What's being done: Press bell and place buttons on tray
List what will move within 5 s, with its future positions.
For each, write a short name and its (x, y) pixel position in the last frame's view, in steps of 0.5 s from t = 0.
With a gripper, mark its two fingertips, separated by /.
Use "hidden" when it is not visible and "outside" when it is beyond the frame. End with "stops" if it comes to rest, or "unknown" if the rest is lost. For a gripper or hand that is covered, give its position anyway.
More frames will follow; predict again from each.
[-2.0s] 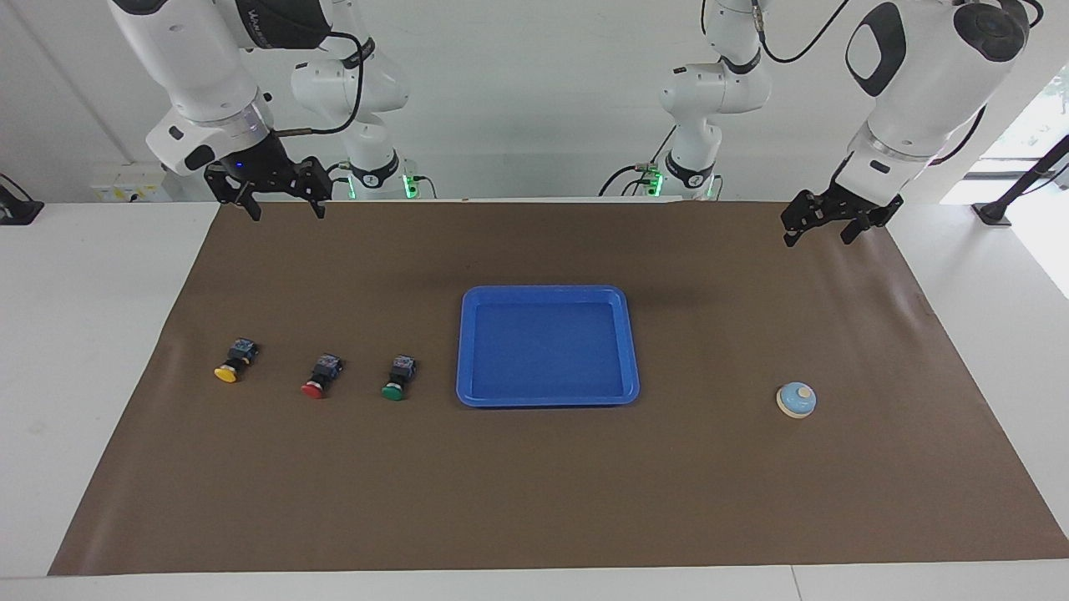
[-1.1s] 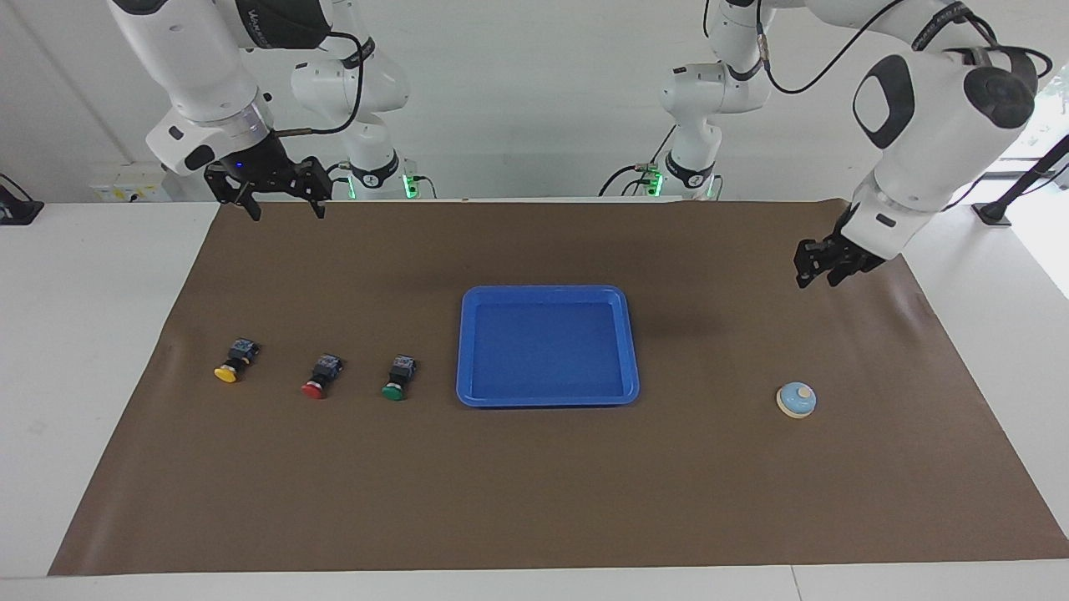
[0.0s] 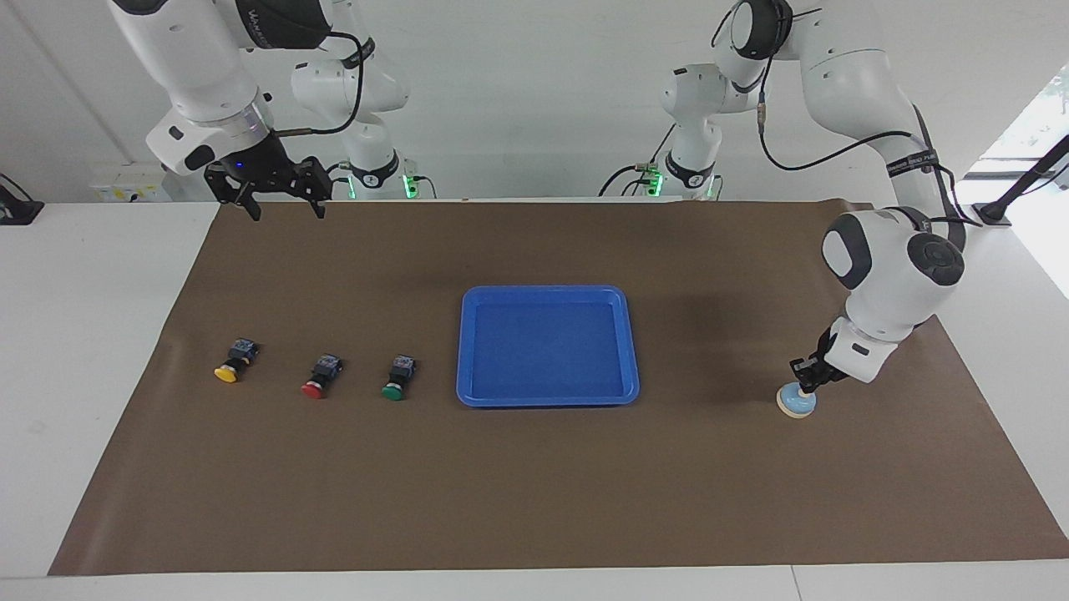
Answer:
robot's left gripper: (812, 388)/(812, 388) (810, 387)/(811, 387) (815, 389)/(815, 389) (810, 393)/(810, 393) (810, 393)/(810, 393) (846, 324)/(848, 324) (833, 242)/(870, 237) (818, 231)/(870, 224) (811, 226)/(863, 220) stops
robot's right gripper: (259, 214)/(318, 213) (259, 214)/(318, 213) (259, 214)/(318, 213) (259, 214)/(318, 213) (259, 214)/(318, 213) (259, 214)/(318, 213) (259, 214)/(318, 213) (259, 214)/(318, 213) (261, 214)/(320, 212) (266, 219)/(325, 217) (328, 268)/(381, 273)

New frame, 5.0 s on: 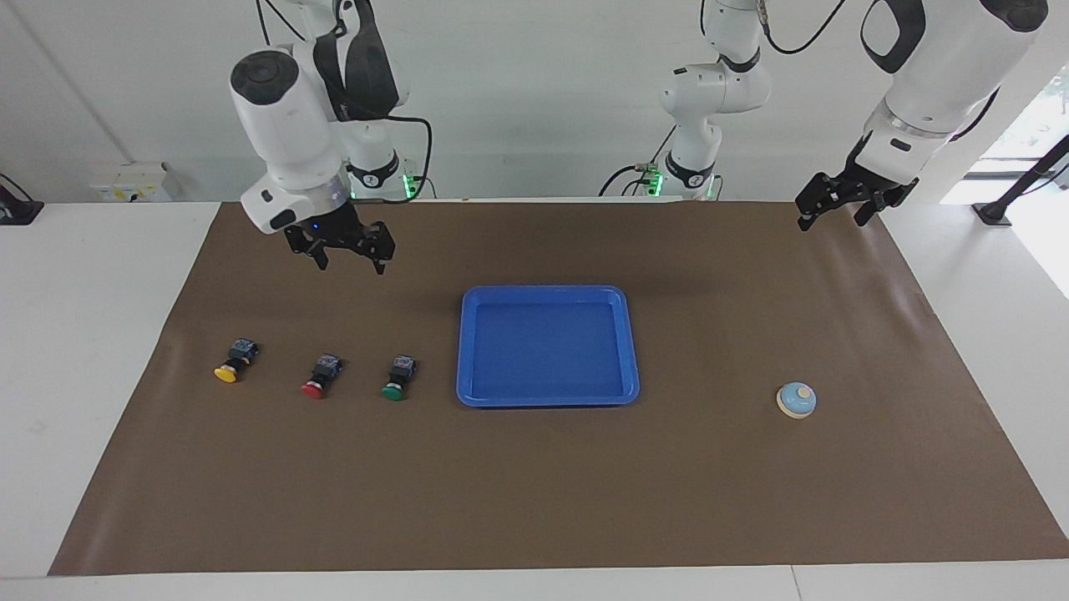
green push button: (399, 377) (399, 377) (399, 377) (399, 377) (398, 377) (405, 361) (466, 333) (490, 333) stops
robot's right gripper: (325, 265)/(378, 270) (373, 334)/(418, 341) (380, 355)/(423, 364) (384, 367)/(422, 376) (394, 372)/(412, 377) (398, 354)/(418, 358) (461, 324)/(481, 327) (484, 327)/(503, 330) (489, 330)/(507, 332) (472, 317)/(515, 325) (364, 325)/(410, 340)

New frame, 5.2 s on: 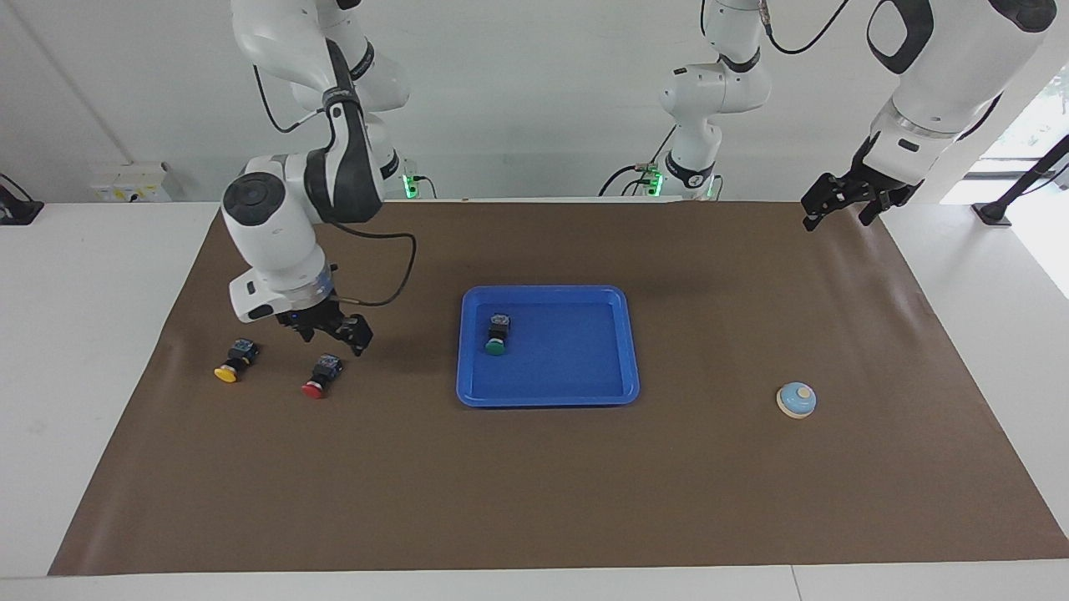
red push button: (321, 376) (321, 376) (320, 376) (351, 364) (417, 343) (533, 314) (544, 332) stops
robot's right gripper: (313, 338)/(359, 351) (289, 361)/(332, 373) (308, 370)/(336, 377) (324, 369)/(343, 373) (412, 333)/(434, 337) (535, 306)/(555, 309) (536, 331)/(554, 334) (528, 328)/(555, 334) (485, 322)/(525, 341) (307, 329)/(354, 346) (213, 345)/(258, 358)

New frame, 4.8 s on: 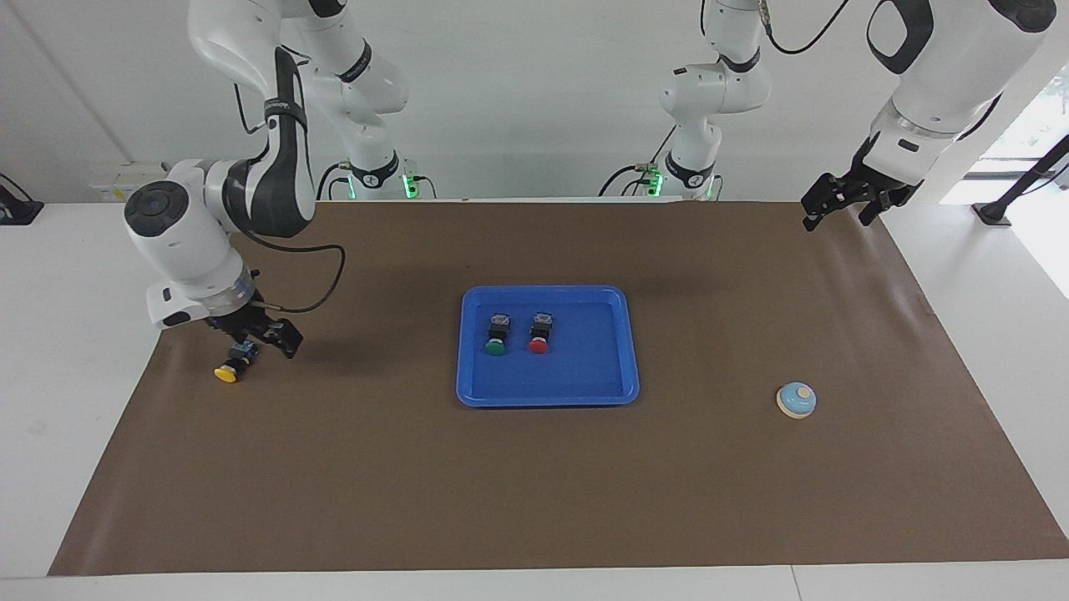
yellow push button: (236, 361) (236, 361) (236, 361) (240, 361) (287, 359) (410, 340) (540, 319) (575, 326) (584, 327) stops
robot's left gripper: (814, 224)/(866, 218) (814, 224)/(866, 218) (814, 224)/(866, 218) (814, 224)/(866, 218) (814, 224)/(865, 218) (814, 224)/(865, 218) (814, 224)/(865, 218) (814, 224)/(865, 218) (814, 224)/(865, 218) (823, 242)/(864, 237) (842, 288)/(842, 288)
robot's right gripper: (242, 340)/(288, 354) (207, 350)/(250, 363) (221, 355)/(262, 368) (233, 360)/(251, 365) (269, 361)/(290, 364) (413, 329)/(435, 334) (542, 312)/(562, 316) (568, 330)/(588, 332) (579, 329)/(598, 330) (554, 321)/(597, 325) (409, 300)/(463, 310)

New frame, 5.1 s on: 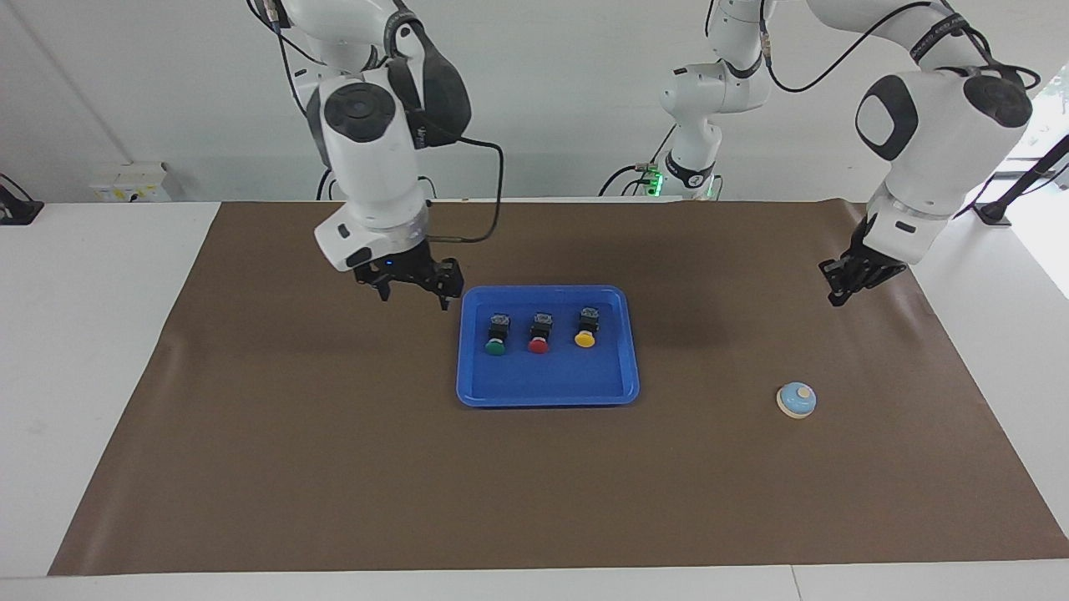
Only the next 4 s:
robot's left gripper: (841, 298)/(841, 298) (834, 374)/(834, 374) (822, 391)/(823, 391) (815, 391)/(815, 391) (812, 392)/(812, 392) (842, 348)/(842, 348) (838, 248)/(878, 241) (820, 229)/(870, 222) (817, 236)/(867, 229)
robot's right gripper: (391, 297)/(446, 306) (259, 271)/(320, 271) (243, 219)/(304, 221) stops

